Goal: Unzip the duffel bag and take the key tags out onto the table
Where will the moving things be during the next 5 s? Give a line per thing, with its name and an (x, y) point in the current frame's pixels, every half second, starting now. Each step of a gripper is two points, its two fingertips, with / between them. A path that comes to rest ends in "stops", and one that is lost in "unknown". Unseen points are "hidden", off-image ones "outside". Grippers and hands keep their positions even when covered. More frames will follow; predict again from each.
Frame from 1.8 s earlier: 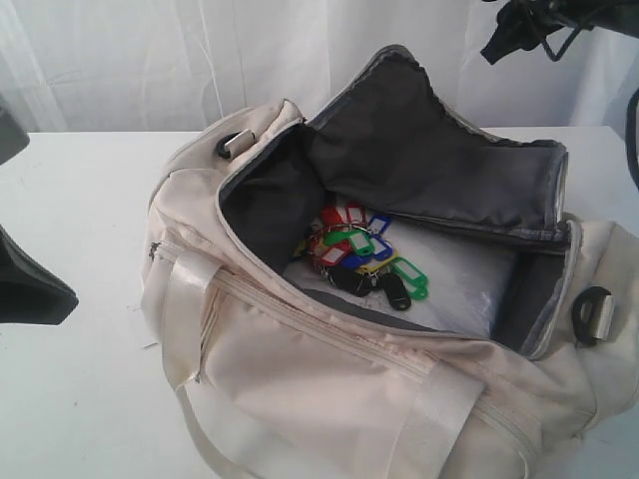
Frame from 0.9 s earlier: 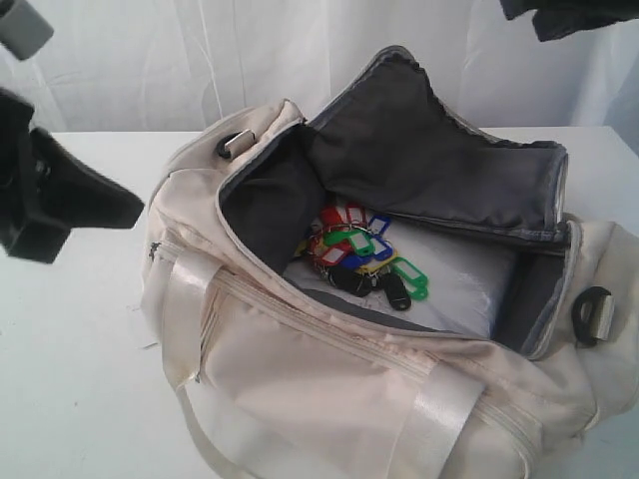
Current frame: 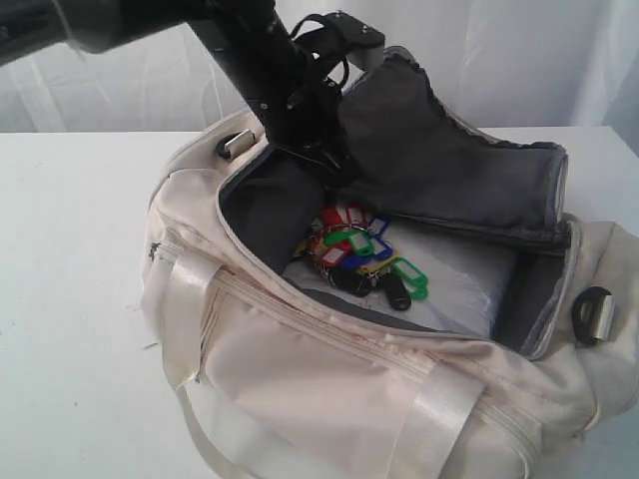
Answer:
ring of colourful key tags: (359, 254) (359, 254) (360, 257) (360, 259) (360, 259) (361, 260) (362, 260) (362, 247) (358, 208) (315, 151) (247, 84)
robot's left gripper: (343, 182)/(345, 184) (335, 215)/(342, 222) (331, 216)/(358, 248) (352, 205)/(376, 239) (372, 231)/(404, 263) (364, 253)/(401, 282) (370, 269)/(388, 283) (373, 221)/(383, 228) (379, 131)/(390, 138) (355, 62)/(367, 71) outside

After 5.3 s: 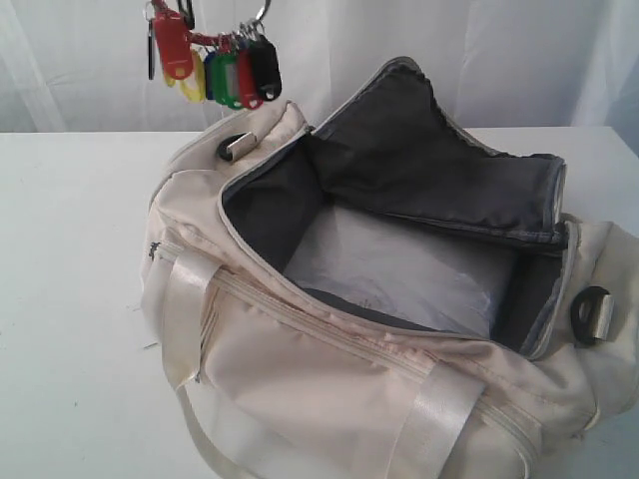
ring of colourful key tags: (211, 48) (93, 113) (66, 237) (88, 303) (92, 313) (94, 317) stops
robot's left gripper: outside outside (29, 152)/(43, 158) (91, 233)/(103, 238) (110, 254)/(121, 259) (100, 256)/(143, 267) (71, 156)/(122, 161) (46, 208)/(51, 209) (26, 256)/(30, 258) (26, 256)/(30, 258) (19, 251)/(23, 253)

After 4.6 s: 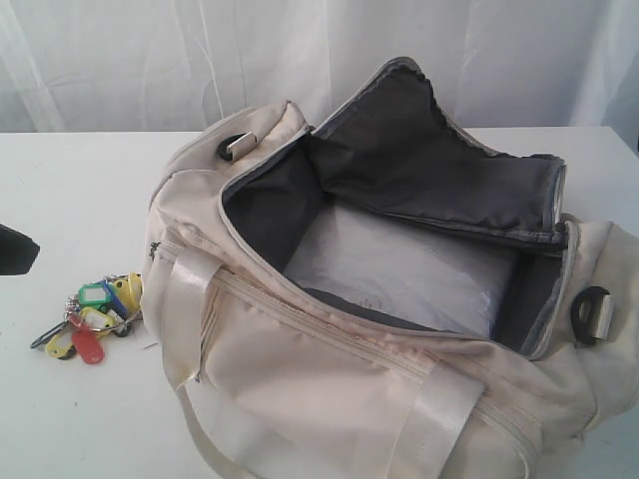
robot's left gripper: (26, 256)/(30, 258) (4, 242)/(8, 243) outside outside outside outside outside stops

